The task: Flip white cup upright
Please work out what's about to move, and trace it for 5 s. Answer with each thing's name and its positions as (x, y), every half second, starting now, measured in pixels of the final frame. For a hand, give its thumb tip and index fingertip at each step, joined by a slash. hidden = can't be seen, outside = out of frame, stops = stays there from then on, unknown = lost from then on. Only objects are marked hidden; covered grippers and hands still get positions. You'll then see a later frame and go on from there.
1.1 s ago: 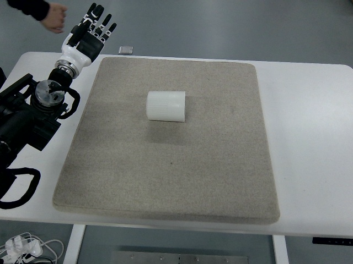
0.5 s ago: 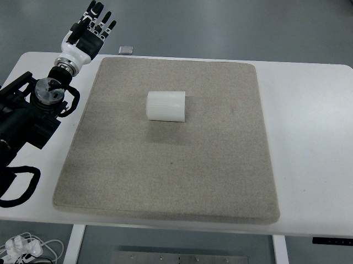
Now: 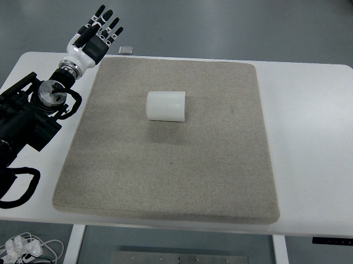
white cup: (166, 106) (166, 106) (166, 106) (166, 106) (166, 106) (166, 106) (166, 106) (168, 106) (174, 95) (166, 75) (153, 62)
black and white robot hand: (111, 11)/(104, 5) (145, 29)/(136, 6) (156, 60)/(163, 24) (158, 96)/(182, 58) (158, 111)/(186, 78) (164, 116)/(191, 85) (169, 120)/(194, 94) (172, 122)/(194, 98) (179, 109)/(198, 82) (170, 83)/(182, 53) (155, 66)/(160, 33)

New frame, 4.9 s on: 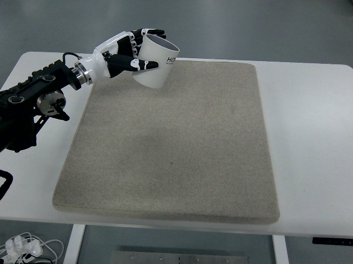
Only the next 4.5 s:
white cup: (156, 61) (144, 66) (153, 78) (161, 89) (168, 96) (163, 100) (162, 105) stops
black and white robot hand: (158, 65)/(164, 32) (146, 70)/(147, 37) (156, 82)/(155, 50) (166, 94)/(164, 63) (172, 101)/(168, 64) (159, 90)/(156, 51) (130, 42)/(120, 4) (104, 8)/(85, 0) (108, 17)/(96, 11) (115, 23)/(109, 19)

